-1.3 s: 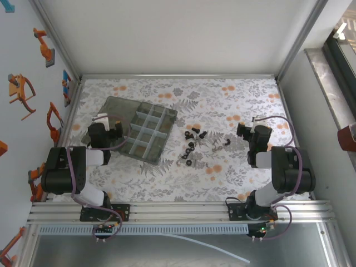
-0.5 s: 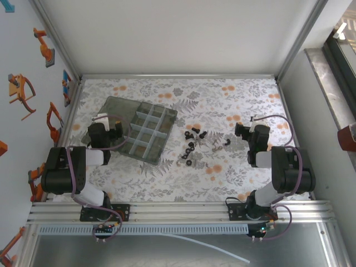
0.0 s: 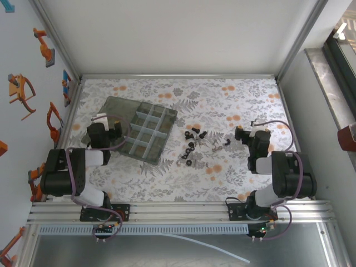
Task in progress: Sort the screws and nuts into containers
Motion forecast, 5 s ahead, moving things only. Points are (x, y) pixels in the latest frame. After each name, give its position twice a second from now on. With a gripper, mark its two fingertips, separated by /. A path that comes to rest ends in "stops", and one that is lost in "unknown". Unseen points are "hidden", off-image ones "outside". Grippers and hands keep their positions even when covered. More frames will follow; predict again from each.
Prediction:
robot's left gripper: (96, 123)/(115, 120) (126, 99)/(146, 99) (179, 129)/(190, 131) (186, 129)/(195, 130) (189, 134)/(199, 133) (190, 132)/(200, 130) (190, 134)/(199, 133) (190, 133)/(197, 133) (180, 128)/(187, 127) (152, 144)/(158, 142) (153, 142)/(161, 138)
robot's right gripper: (241, 125)/(260, 128) (240, 114)/(257, 118) (209, 135)/(225, 138) (206, 137)/(221, 140) (205, 138)/(220, 140) (205, 140)/(220, 140) (205, 141)/(220, 140) (201, 138)/(216, 136) (198, 139)/(212, 136) (176, 143)/(189, 136) (177, 143)/(190, 136)

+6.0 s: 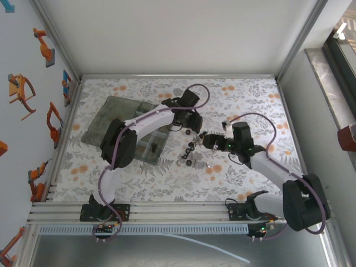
black bolt: (196, 130) hidden hidden hidden hidden hidden hidden hidden (160, 140) stops
robot's left gripper: (187, 120)/(200, 122) (192, 123)/(204, 126) (194, 125)/(205, 127) (196, 126)/(204, 129) (196, 124)/(202, 126) (175, 116)/(182, 115) (157, 134)/(163, 132) (153, 140)/(160, 137) (155, 131)/(165, 128) (171, 123)/(185, 123) (197, 126)/(206, 128)
robot's right gripper: (204, 138)/(218, 140) (207, 141)/(221, 143) (207, 141)/(221, 143) (207, 140)/(221, 142) (207, 140)/(221, 142) (203, 132)/(217, 135) (192, 134)/(207, 132) (192, 136)/(206, 134) (194, 139)/(209, 137) (197, 138)/(214, 137) (206, 148)/(222, 148)

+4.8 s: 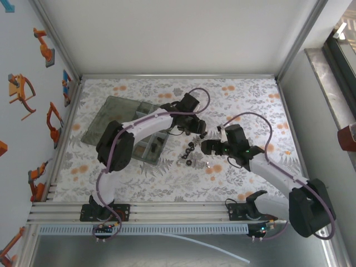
robot's left gripper: (194, 125)/(205, 127) (200, 128)/(208, 131) (202, 132)/(210, 135) (203, 131)/(208, 134) (194, 121)/(199, 123) (162, 137)/(167, 138) (189, 120)/(198, 124) (201, 125)/(210, 130) (201, 129)/(207, 133) (202, 130)/(205, 132) (188, 117)/(192, 118)
robot's right gripper: (203, 144)/(219, 143) (209, 145)/(225, 146) (210, 143)/(225, 145) (210, 143)/(225, 146) (206, 140)/(220, 143) (192, 130)/(205, 132) (201, 138)/(214, 141) (216, 140)/(229, 146) (215, 142)/(228, 148) (214, 141)/(227, 147) (210, 133)/(223, 138)

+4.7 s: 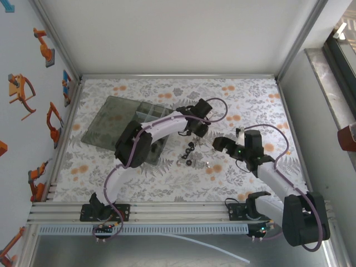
robot's left gripper: (202, 126)/(206, 128) (172, 126)/(177, 127) (157, 140)/(161, 140) (154, 139)/(162, 140) (158, 136)/(176, 142) (160, 134)/(177, 142) (159, 132)/(176, 140) stops
robot's right gripper: (214, 141)/(226, 147) (203, 130)/(216, 134) (182, 130)/(194, 131) (185, 132)/(198, 132) (186, 128)/(198, 129) (184, 133)/(193, 132) (185, 131)/(191, 130) (185, 131)/(188, 131) (183, 134)/(189, 132) (177, 133)/(184, 130) (172, 134)/(179, 132)

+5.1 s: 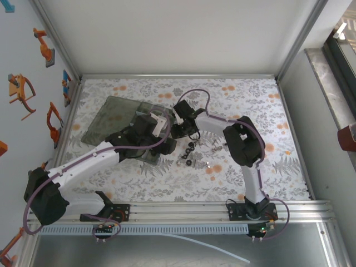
robot's left gripper: (157, 131)/(175, 139) (157, 131)/(175, 138) (153, 127)/(172, 133) (144, 130)/(162, 128) (142, 129)/(159, 126) (148, 130)/(164, 127) (162, 132)/(177, 135) (163, 131)/(178, 133) (163, 130)/(178, 133) (162, 130)/(178, 132) (153, 127)/(170, 127)
robot's right gripper: (173, 134)/(179, 133) (180, 132)/(184, 131) (183, 128)/(186, 128) (163, 116)/(166, 115) (162, 123)/(166, 122) (165, 121)/(170, 120) (184, 141)/(192, 139) (186, 143)/(192, 141) (186, 144)/(192, 143) (186, 142)/(189, 141) (176, 126)/(179, 126)

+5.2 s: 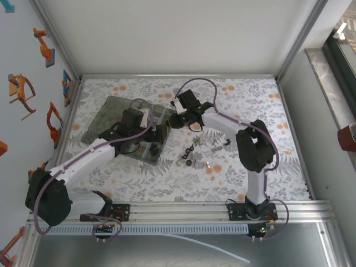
robot's left gripper: (148, 128)/(166, 127) (144, 128)/(161, 127) (143, 129)/(161, 127) (147, 131)/(164, 130) (158, 135)/(174, 137) (160, 134)/(176, 137) (160, 134)/(176, 137) (160, 134)/(176, 137) (161, 133)/(177, 136) (161, 133)/(177, 135) (150, 128)/(167, 129)
robot's right gripper: (170, 122)/(173, 121) (163, 124)/(166, 123) (162, 124)/(167, 123) (168, 125)/(174, 124) (184, 144)/(190, 143) (182, 148)/(187, 146) (184, 150)/(189, 148) (183, 150)/(188, 148) (184, 151)/(189, 149) (182, 147)/(185, 145) (168, 123)/(172, 122)

